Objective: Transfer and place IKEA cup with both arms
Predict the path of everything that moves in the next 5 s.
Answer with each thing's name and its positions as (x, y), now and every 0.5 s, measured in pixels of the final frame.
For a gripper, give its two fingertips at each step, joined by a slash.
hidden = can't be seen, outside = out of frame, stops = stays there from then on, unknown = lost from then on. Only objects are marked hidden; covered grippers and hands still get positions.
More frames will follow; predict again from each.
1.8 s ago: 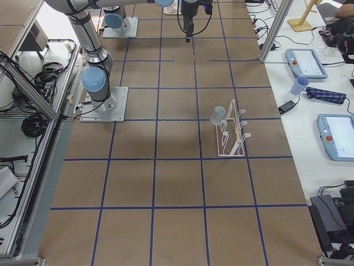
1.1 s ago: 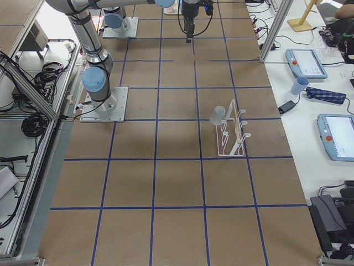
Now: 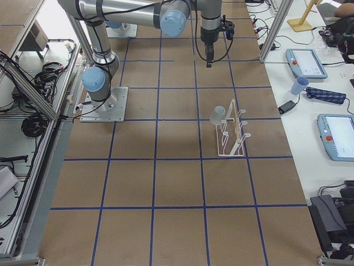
pale grey plastic cup: (218, 115) (218, 115) (218, 115) (218, 115) (218, 115) (218, 115) (218, 115) (218, 115) (218, 115) (218, 112) (213, 101)
robot's right gripper: (208, 54)/(209, 67) (215, 74)/(217, 87) (218, 93)/(221, 107) (217, 100)/(220, 114) (217, 103)/(220, 118) (217, 104)/(220, 118) (218, 106)/(220, 120) (218, 106)/(221, 119) (218, 108)/(220, 118) (219, 107)/(221, 117) (219, 96)/(221, 106)

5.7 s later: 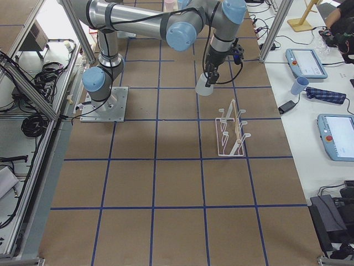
pale grey plastic cup: (205, 85) (198, 76) (192, 67) hidden hidden hidden hidden hidden hidden hidden hidden
robot's right gripper: (206, 76)/(208, 86) (190, 70)/(191, 80) (189, 60)/(190, 69) (190, 41)/(190, 51) (191, 22)/(191, 34) (193, 8)/(191, 20) outside/(186, 11) outside/(185, 9) stops

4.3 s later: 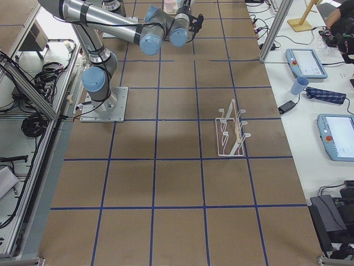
robot's right gripper: outside/(184, 8) outside/(184, 8) outside/(183, 6) outside/(182, 5) outside/(182, 5) outside/(182, 7) outside/(181, 7) outside/(178, 17) (177, 22)/(175, 39) (177, 42)/(176, 56) (182, 44)/(182, 56)

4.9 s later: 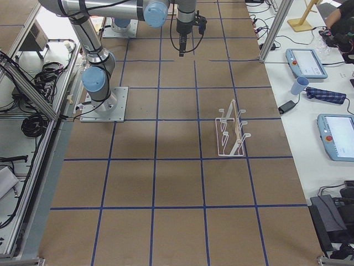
robot's right gripper: (181, 44)/(181, 56) (186, 40)/(186, 52) (190, 34)/(191, 45) (192, 32)/(193, 43) stops

